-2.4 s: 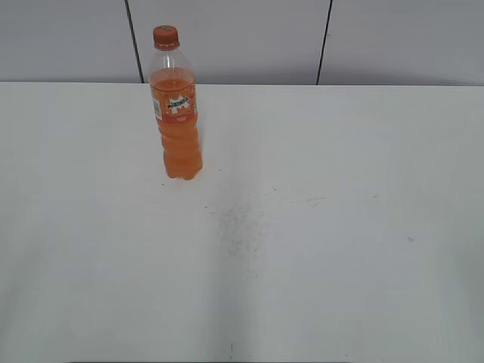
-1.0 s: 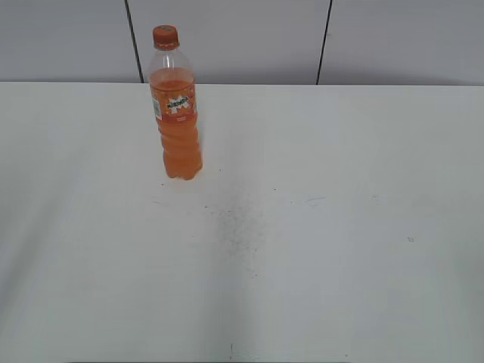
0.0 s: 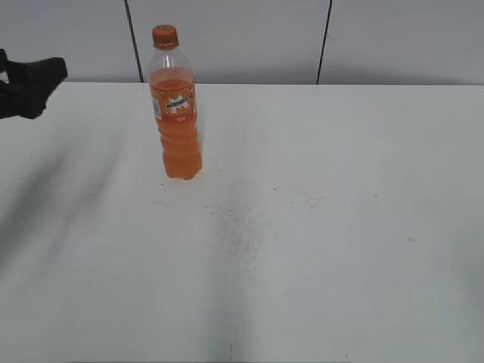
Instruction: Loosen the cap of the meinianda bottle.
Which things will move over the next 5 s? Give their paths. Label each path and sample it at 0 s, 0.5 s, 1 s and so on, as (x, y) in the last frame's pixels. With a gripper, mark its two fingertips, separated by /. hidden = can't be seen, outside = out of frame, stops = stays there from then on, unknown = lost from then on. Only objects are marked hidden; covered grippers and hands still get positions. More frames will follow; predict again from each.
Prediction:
orange Mirinda soda bottle: (176, 107) (176, 107) (176, 107) (176, 107) (176, 107) (176, 107) (176, 107) (209, 118) (249, 146) (254, 159) (252, 168)
robot's left gripper: (7, 53)/(48, 59) (73, 87)/(93, 109) (129, 98)/(141, 121) (188, 108)/(195, 129) (195, 118)/(199, 136) (190, 126)/(195, 142) (190, 126)/(194, 140) (218, 138)/(221, 157) (269, 166)/(272, 190) (265, 187)/(268, 210) (265, 186)/(267, 210)

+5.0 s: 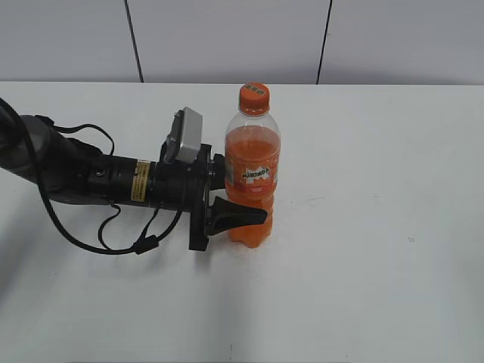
robot's right gripper: outside outside outside outside outside (455, 9)/outside (320, 39)/(356, 50) (238, 58)/(276, 70) (233, 82)/(271, 88) (231, 99)/(269, 105) (237, 101)/(267, 105)

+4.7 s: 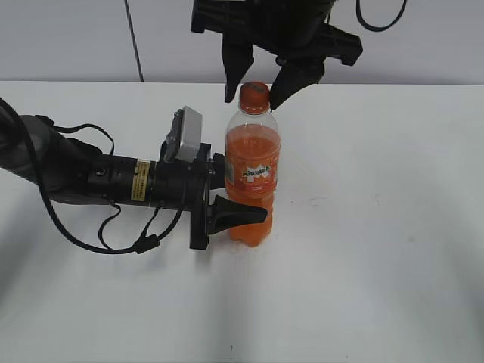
robot's right gripper: (232, 100)/(269, 106) (238, 102)/(267, 105) (243, 107)/(263, 99) (246, 112)/(256, 96) (251, 116)/(249, 97) (258, 117)/(244, 98) (259, 115)/(238, 98) (259, 115)/(240, 97) (258, 118)/(235, 93) (232, 96)/(220, 60) (217, 66)/(253, 59)

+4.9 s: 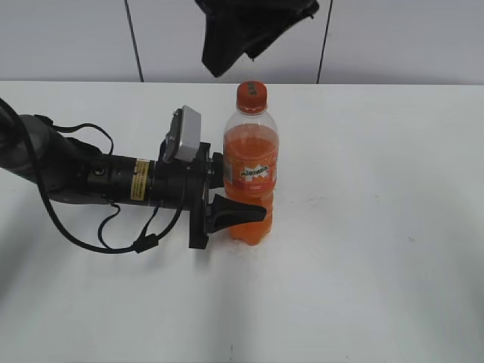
robot's right gripper: (216, 71)/(246, 57) (233, 55)/(278, 62) (226, 70)/(273, 78) (230, 95)/(276, 101) (235, 101)/(269, 105) (240, 103)/(265, 102) (243, 110)/(257, 97) (249, 115)/(248, 95) (254, 116)/(240, 97) (256, 115)/(238, 97) (256, 116)/(237, 94)

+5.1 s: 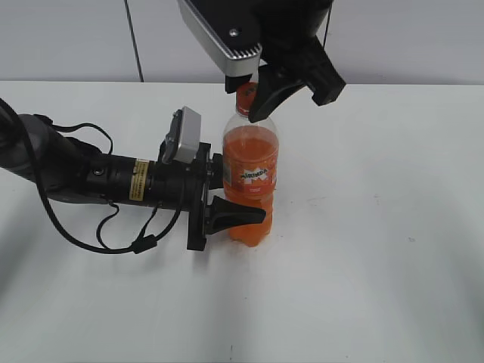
robot's right gripper: (257, 117)/(236, 93) (248, 123)/(227, 87) (211, 113)/(224, 83) (231, 73)/(274, 65) (245, 36)/(296, 45) (236, 74)/(284, 80) (225, 96)/(273, 101) (230, 97)/(272, 101) (228, 104)/(267, 107) (238, 105)/(265, 105) (240, 112)/(256, 99)

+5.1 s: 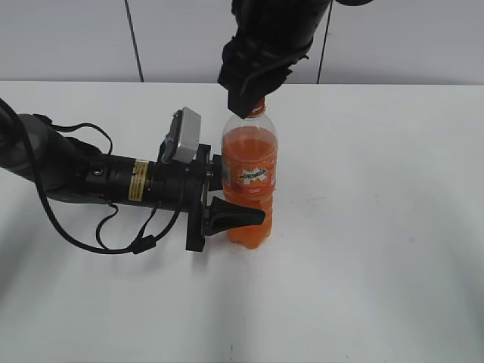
robot's right gripper: (241, 114)/(253, 98) (249, 118)/(243, 98) (254, 118)/(239, 98) (253, 118)/(235, 99) (252, 119)/(236, 98) (246, 125)/(226, 94) (221, 111)/(220, 78) (218, 73)/(255, 65) (228, 72)/(272, 78) (231, 96)/(272, 99) (233, 102)/(268, 104)

